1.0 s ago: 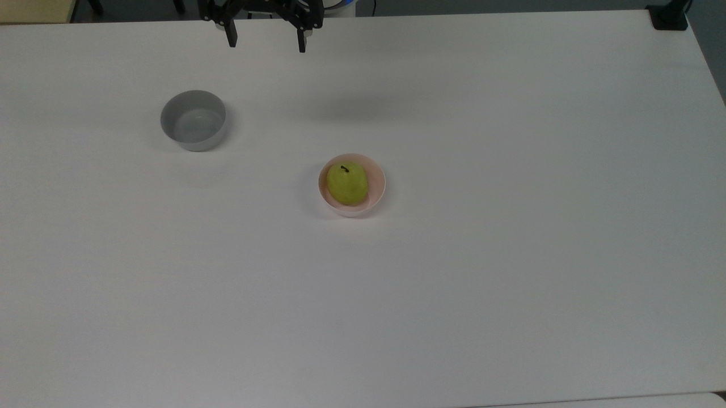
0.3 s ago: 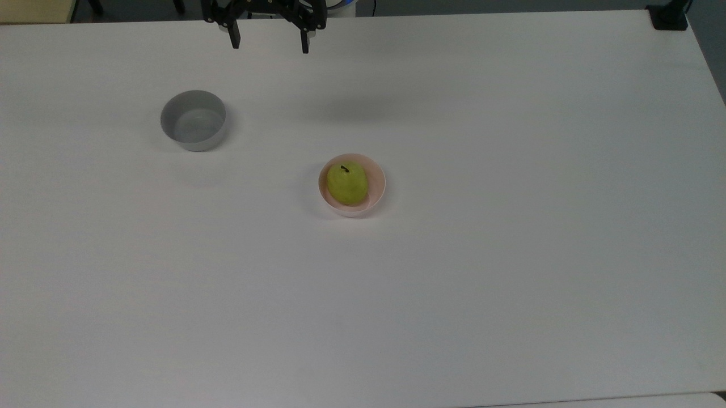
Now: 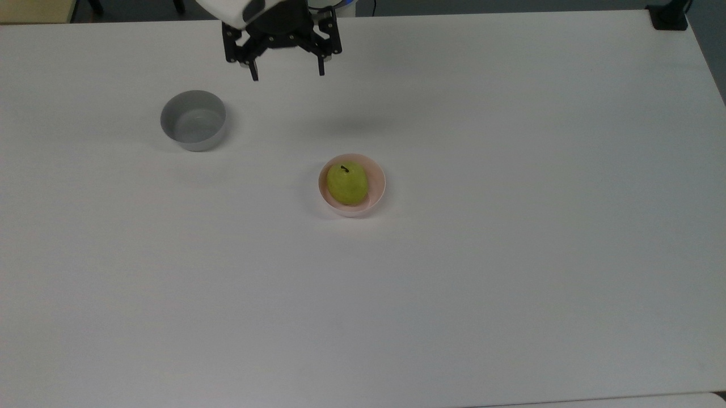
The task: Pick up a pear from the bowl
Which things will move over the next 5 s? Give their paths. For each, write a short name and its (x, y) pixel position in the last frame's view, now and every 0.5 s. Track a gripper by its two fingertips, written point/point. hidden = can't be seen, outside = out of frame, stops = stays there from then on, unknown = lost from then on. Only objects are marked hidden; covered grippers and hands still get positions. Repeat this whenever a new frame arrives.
green pear: (347, 184) (347, 184) (347, 184) (347, 184) (346, 184) (341, 184) (318, 177) (233, 171) (182, 197) (169, 207) (169, 210)
black robot gripper: (255, 80)/(322, 75) (290, 122)/(353, 118) (318, 164)/(377, 164) (320, 178)/(373, 177) (325, 179)/(362, 178) (326, 178)/(357, 177) (302, 168)/(335, 169) (212, 162)/(247, 164) (158, 187)/(193, 191) (145, 196)/(180, 201) (131, 192)/(184, 198)

